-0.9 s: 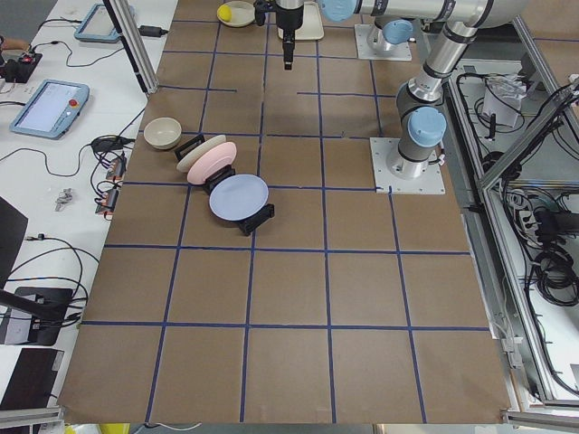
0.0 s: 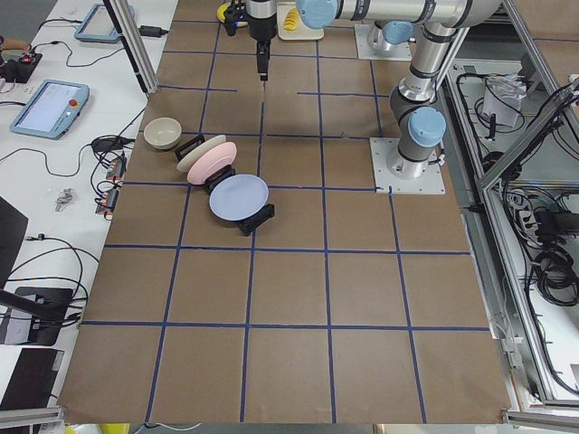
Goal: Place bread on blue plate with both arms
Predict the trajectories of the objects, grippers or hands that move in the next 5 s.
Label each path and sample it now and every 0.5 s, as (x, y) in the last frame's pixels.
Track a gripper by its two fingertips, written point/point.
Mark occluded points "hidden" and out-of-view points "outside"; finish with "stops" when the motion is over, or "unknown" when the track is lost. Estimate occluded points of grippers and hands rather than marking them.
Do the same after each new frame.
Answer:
blue plate: (239, 197) (239, 197) (239, 197) (239, 197) (239, 197) hidden hidden hidden hidden hidden (279, 111)
left gripper: (263, 80)/(263, 78) (248, 131)/(250, 127) (233, 181)/(238, 177) (223, 218)/(230, 213) (222, 234)/(229, 230) (221, 238)/(228, 233) (221, 234)/(226, 231) (220, 231)/(224, 228) (234, 200)/(237, 197) (252, 161)/(254, 157) (267, 123)/(269, 118)

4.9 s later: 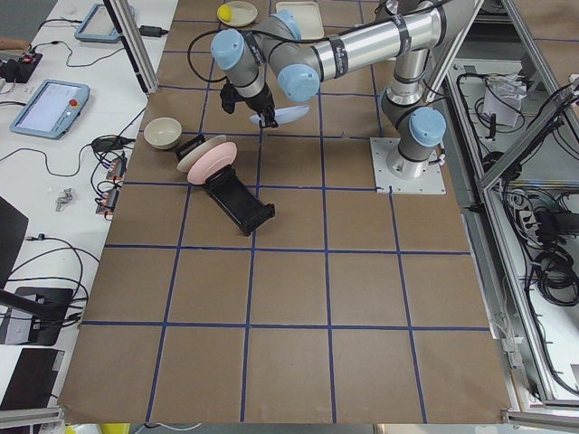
blue plate: (280, 115) (273, 88) (270, 80) (268, 78) (267, 82) stops
yellow bread: hidden hidden hidden (295, 6) hidden hidden hidden hidden (265, 82) stops
left gripper: (268, 127)/(270, 122) (264, 99)/(265, 96) (262, 92)/(263, 88) (260, 90)/(261, 87) (258, 93)/(258, 88) (256, 95)/(256, 90) (259, 89)/(259, 84) (263, 79)/(263, 75) (267, 73)/(267, 70) stops

